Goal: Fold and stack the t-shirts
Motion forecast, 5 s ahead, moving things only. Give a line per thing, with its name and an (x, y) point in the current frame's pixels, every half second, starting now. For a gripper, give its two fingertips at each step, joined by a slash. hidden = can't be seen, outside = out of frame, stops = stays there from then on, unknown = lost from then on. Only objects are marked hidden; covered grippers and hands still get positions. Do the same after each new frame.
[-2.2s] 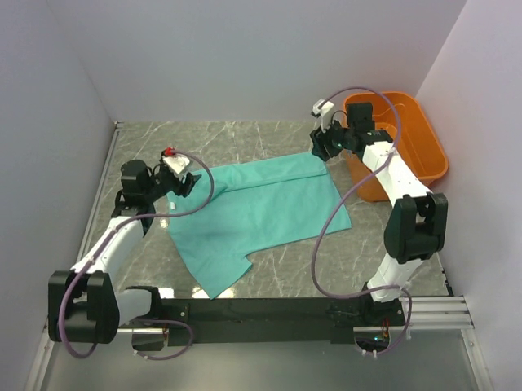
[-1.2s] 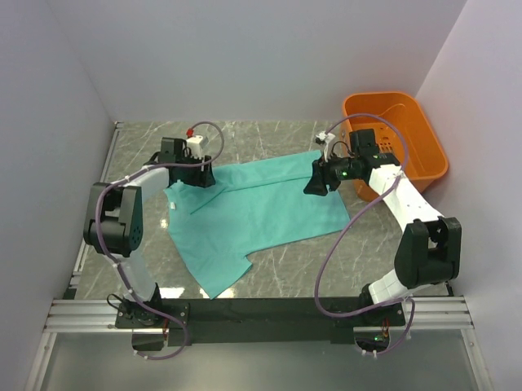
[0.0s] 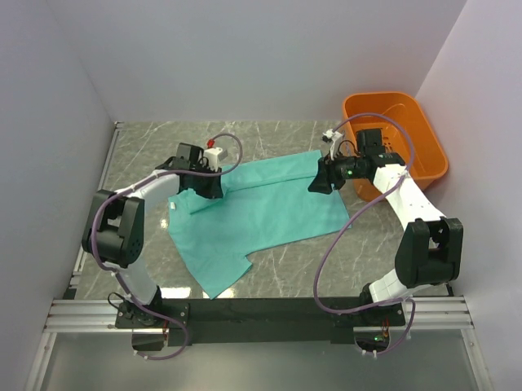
robot's left gripper: (222, 195)/(223, 196) (216, 198)/(228, 203) (201, 182)/(213, 184) (196, 182)/(207, 185) (198, 186)/(206, 189) (202, 188)/(211, 192) (204, 186)/(210, 188) (209, 186)/(209, 186) (217, 189)/(217, 189) (221, 207)/(224, 209) (197, 188)/(211, 189)

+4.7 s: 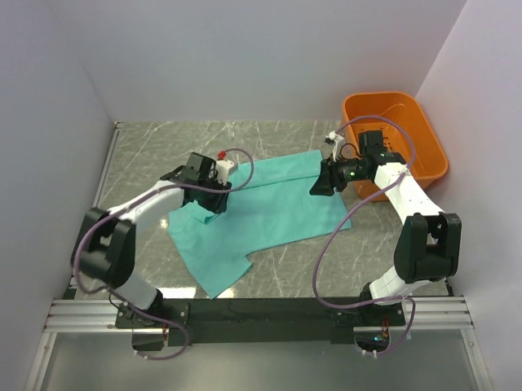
teal t-shirt: (250, 214) (250, 214) (250, 214) (250, 214) (250, 214) (250, 214) (250, 214) (250, 214) (250, 214) (245, 213) (240, 210)
robot's left gripper: (218, 205)/(225, 209) (190, 205)/(203, 201) (183, 212)/(194, 205) (183, 215)/(194, 209) (183, 216)/(194, 209) (183, 217)/(194, 210) (172, 212)/(185, 200) (168, 190)/(174, 182) (173, 183)/(175, 180) (165, 176)/(165, 176) (158, 170)/(161, 167)
robot's right gripper: (310, 192)/(316, 187) (279, 205)/(284, 197) (223, 200)/(233, 193) (219, 195)/(232, 188) (226, 197)/(239, 190) (233, 203)/(246, 195) (239, 188)/(250, 178) (276, 180)/(285, 172) (281, 174)/(289, 167) (286, 169)/(295, 162) (289, 168)/(299, 161)

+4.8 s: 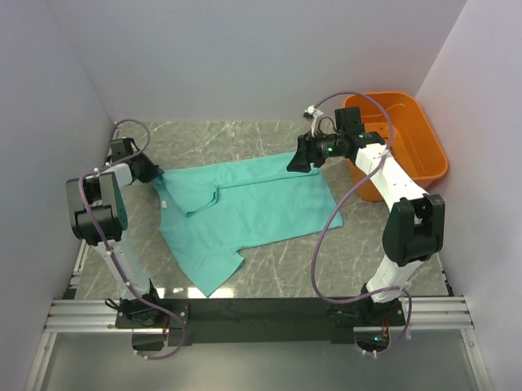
robot's left gripper: (162, 172)/(163, 172) (142, 169)/(153, 160) (152, 193)/(165, 175) (152, 227)/(168, 206) (144, 221)/(164, 203) (142, 219)/(165, 203) (160, 200)/(184, 196) (192, 201)/(207, 225) (210, 232)/(215, 257) (217, 239)/(219, 255) (215, 241)/(215, 241)
robot's right gripper: (287, 168)/(296, 162) (294, 178)/(301, 167) (306, 246)/(300, 221) (237, 283)/(225, 265) (220, 292)/(211, 277) (212, 273)/(212, 273) (221, 262)/(221, 262) (219, 247)/(219, 247) (222, 243)/(222, 243) (222, 243)/(222, 243) (233, 245)/(226, 230)

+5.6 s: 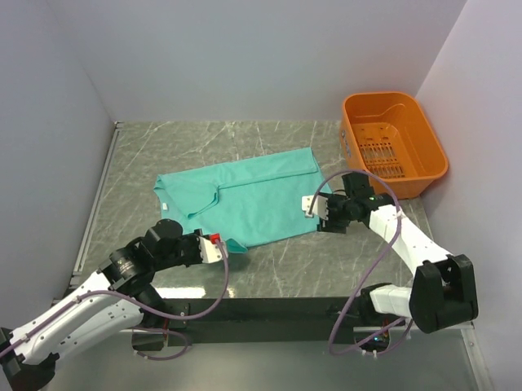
teal t-shirt: (241, 203) (241, 203) (242, 203) (242, 202) (243, 201) (244, 197) (245, 194) (245, 193) stops
robot's left gripper: (214, 242)/(214, 242) (213, 244)/(213, 244) (213, 244)/(213, 244) (210, 241)/(210, 241) (207, 227)/(207, 227) (199, 210)/(199, 210) (196, 192)/(196, 192) (198, 181)/(198, 181) (194, 174)/(194, 174) (191, 170)/(191, 170) (191, 166)/(191, 166)
robot's right gripper: (325, 227)/(325, 208) (339, 229)/(338, 215) (338, 225)/(338, 224) (337, 215)/(337, 215) (333, 207)/(333, 207) (330, 200)/(330, 200) (331, 197)/(331, 197) (331, 193)/(331, 193) (328, 187)/(328, 187) (326, 183)/(326, 183) (325, 182)/(325, 182)

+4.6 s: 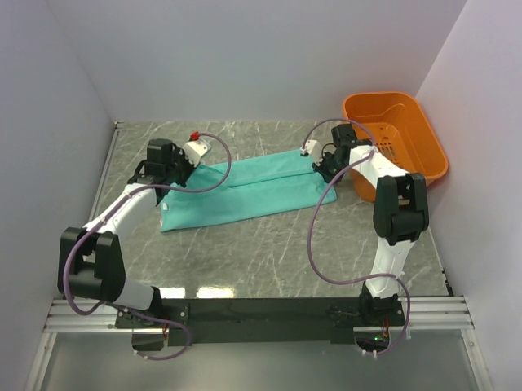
teal t-shirt: (245, 189) (244, 188) (244, 188) (244, 187) (243, 188) (243, 188) (243, 188) (242, 188) (236, 188) (225, 186) (219, 184)
robot's left gripper: (191, 169)/(191, 169) (192, 165)/(192, 165) (193, 163)/(193, 163) (194, 160)/(194, 160) (182, 145)/(197, 155) (149, 175)/(172, 165) (164, 233)/(172, 212) (171, 231)/(175, 215) (158, 222)/(159, 216) (139, 184)/(143, 179) (128, 183)/(145, 165)
robot's right gripper: (326, 182)/(326, 182) (325, 183)/(325, 183) (325, 181)/(325, 181) (325, 182)/(325, 182) (319, 179)/(324, 173) (310, 184)/(316, 174) (310, 205)/(316, 195) (310, 204)/(316, 195) (310, 204)/(316, 194) (309, 203)/(315, 193) (292, 186)/(298, 178)

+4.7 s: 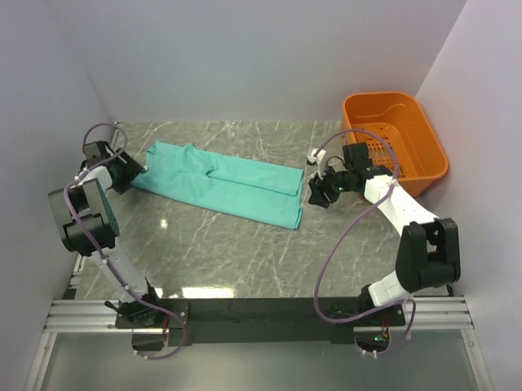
teal t-shirt: (219, 184) (219, 184) (219, 184) (219, 184) (219, 184) (220, 185) (237, 194) (252, 204) (254, 205) (243, 199) (229, 191)
robot's left gripper: (133, 184)/(145, 170) (123, 180)/(141, 161) (148, 206)/(162, 189) (155, 214)/(168, 197) (156, 212)/(169, 196) (159, 213)/(171, 197) (162, 218)/(170, 200) (178, 205)/(187, 188) (178, 185)/(183, 176) (174, 171)/(174, 171) (154, 155)/(164, 148)
robot's right gripper: (309, 202)/(314, 192) (278, 170)/(285, 164) (290, 178)/(298, 173) (294, 176)/(302, 171) (296, 172)/(303, 167) (299, 175)/(299, 175) (318, 200)/(318, 200) (327, 221)/(328, 220) (325, 207)/(335, 201) (321, 206)/(330, 200) (318, 208)/(326, 201)

